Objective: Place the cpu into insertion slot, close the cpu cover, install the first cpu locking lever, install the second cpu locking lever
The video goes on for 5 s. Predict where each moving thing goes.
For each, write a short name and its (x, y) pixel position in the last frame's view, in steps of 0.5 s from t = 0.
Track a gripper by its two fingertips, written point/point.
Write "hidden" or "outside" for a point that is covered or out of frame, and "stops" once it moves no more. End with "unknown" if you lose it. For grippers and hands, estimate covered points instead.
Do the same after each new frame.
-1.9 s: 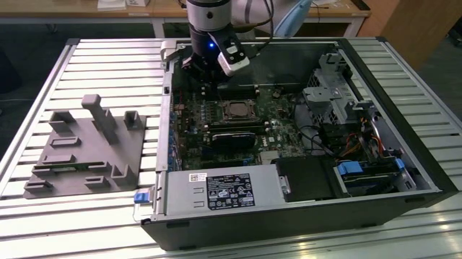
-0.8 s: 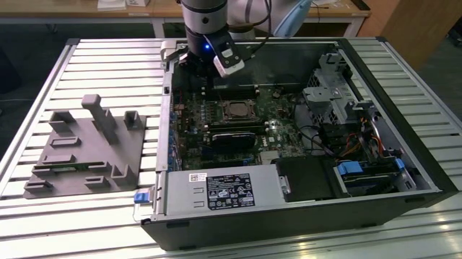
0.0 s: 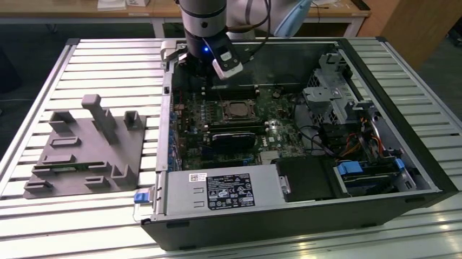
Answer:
thin metal cpu locking lever: (217, 92) (217, 92) (217, 92) (219, 91) (223, 91) (228, 93) (233, 95) stops
gripper: (211, 88)/(211, 88) (211, 89)/(211, 89) (213, 88)/(213, 88) (217, 88)/(217, 88) (222, 88)/(222, 88) (226, 88)/(225, 88) (226, 88)/(226, 88) (227, 88)/(227, 88) (229, 88)/(229, 88) (231, 89)/(231, 89) (233, 90)/(232, 90)

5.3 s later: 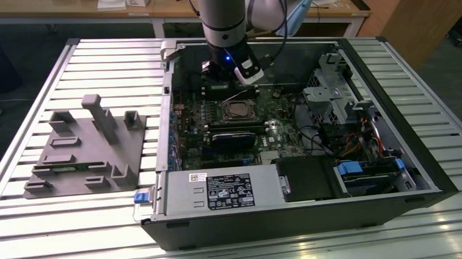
gripper: (233, 91)/(233, 91) (234, 91)/(233, 91) (234, 92)/(233, 92) (234, 93)/(234, 93) (235, 95)/(234, 95) (235, 96)/(235, 96) (237, 96)/(236, 96) (238, 95)/(238, 96) stops

